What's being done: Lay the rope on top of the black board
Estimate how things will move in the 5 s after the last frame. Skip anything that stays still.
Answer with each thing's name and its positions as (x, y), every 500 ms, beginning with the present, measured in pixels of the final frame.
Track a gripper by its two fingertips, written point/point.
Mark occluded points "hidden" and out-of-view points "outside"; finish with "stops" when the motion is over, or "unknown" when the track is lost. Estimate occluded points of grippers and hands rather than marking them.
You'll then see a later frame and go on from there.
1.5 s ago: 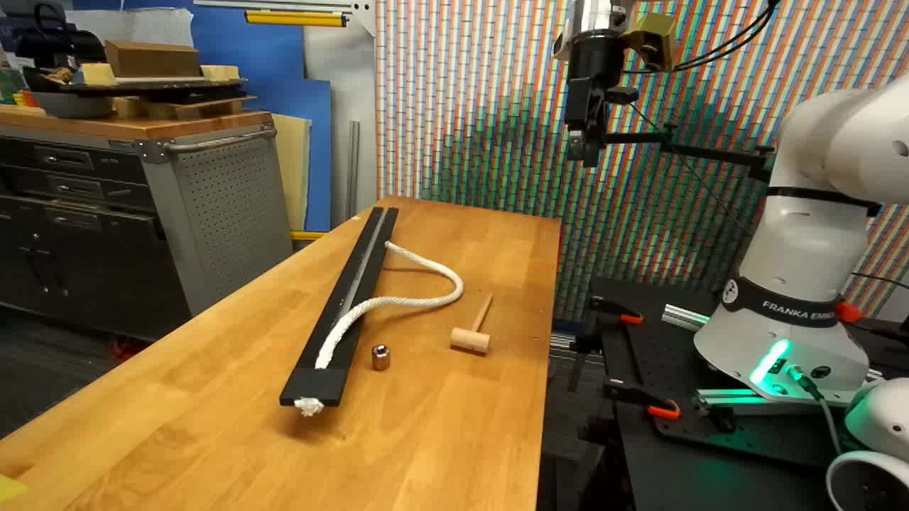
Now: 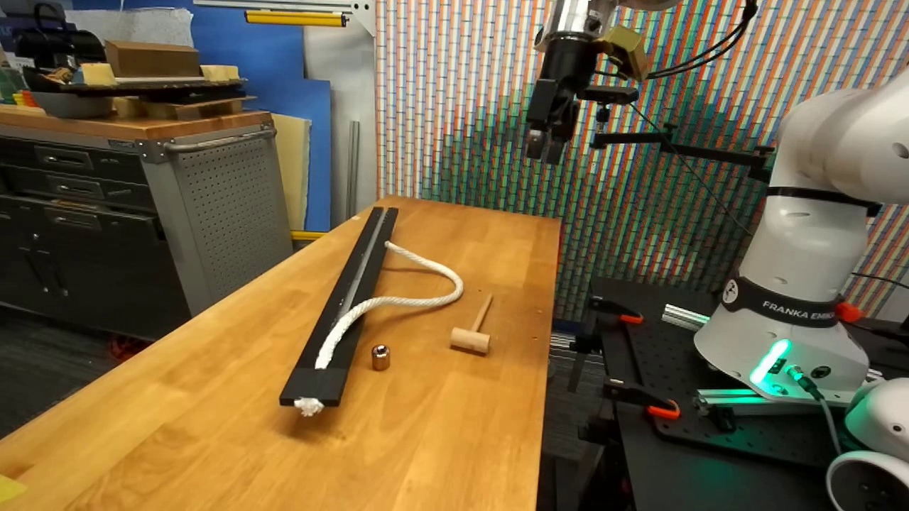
white rope: (389, 305) (389, 305) (389, 305) (389, 305) (389, 305) (389, 305) (389, 305) (387, 303) (381, 301) (372, 298) (365, 297)
gripper: (551, 164)/(534, 160) (474, 185)/(452, 187) (421, 204)/(402, 215) (407, 215)/(390, 228) (413, 232)/(397, 246) (410, 249)/(397, 261) (410, 255)/(406, 258) (407, 248)/(405, 250) (399, 223)/(395, 223) (395, 203)/(391, 203) (391, 199)/(387, 199)

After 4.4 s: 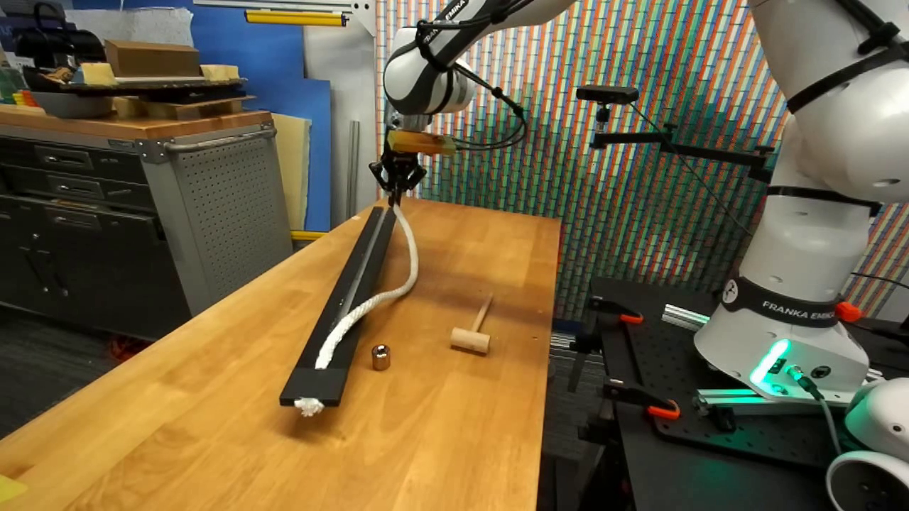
white rope: (374, 298) (366, 297) (362, 297) (353, 298) stops
gripper: (396, 206)/(393, 206) (391, 199)/(387, 198) (392, 200)/(388, 199) (393, 203)/(390, 202) (383, 217)/(379, 216) (385, 217)/(381, 216) (389, 216)/(386, 215) (389, 216)/(382, 215) (397, 217)/(372, 212) (390, 208)/(359, 200) (373, 185)/(337, 176)

